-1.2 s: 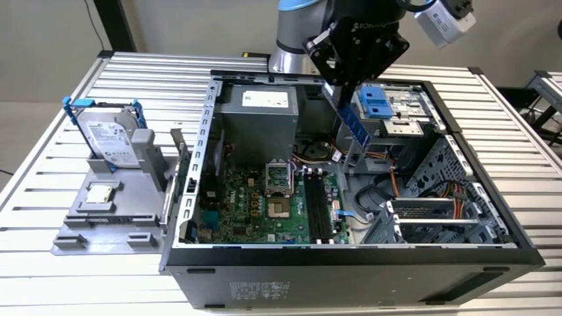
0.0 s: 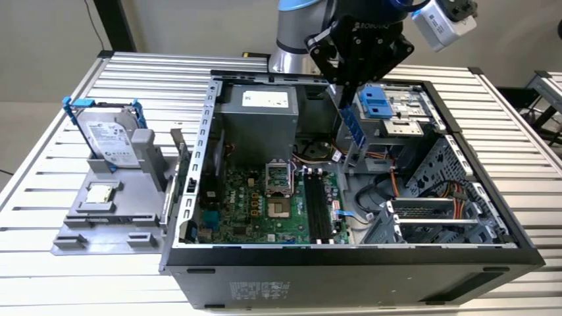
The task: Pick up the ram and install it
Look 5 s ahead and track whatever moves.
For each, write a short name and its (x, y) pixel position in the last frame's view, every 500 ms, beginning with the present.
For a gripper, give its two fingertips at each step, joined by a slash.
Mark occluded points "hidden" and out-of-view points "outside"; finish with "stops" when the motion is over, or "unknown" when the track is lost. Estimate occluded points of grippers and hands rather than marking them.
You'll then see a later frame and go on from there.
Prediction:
blue RAM stick: (347, 113) (347, 113) (348, 113) (348, 113) (351, 114) (354, 115) (356, 118) (357, 120) (356, 123) (355, 126) (354, 129)
black robot gripper: (342, 106)/(347, 104) (343, 106)/(347, 104) (343, 106)/(348, 104) (343, 106)/(348, 104) (346, 107)/(351, 106) (349, 108)/(354, 107) (352, 111)/(356, 109) (353, 113)/(357, 112) (352, 116)/(356, 115) (351, 119)/(355, 118) (350, 122)/(355, 120)

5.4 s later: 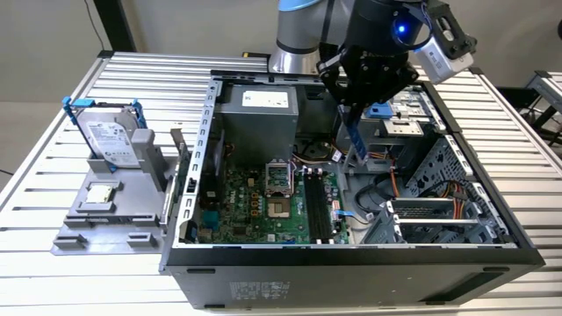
blue RAM stick: (353, 132) (351, 137) (349, 142) (346, 146) (345, 151) (344, 154) (343, 157) (342, 160) (341, 164) (341, 170) (340, 174)
black robot gripper: (350, 125)/(354, 123) (348, 130)/(352, 128) (346, 135)/(350, 133) (344, 139)/(348, 139) (342, 144)/(346, 144) (340, 148)/(345, 147) (340, 150)/(344, 150) (339, 154)/(343, 153) (338, 158)/(342, 157) (338, 163)/(342, 163) (338, 168)/(342, 167)

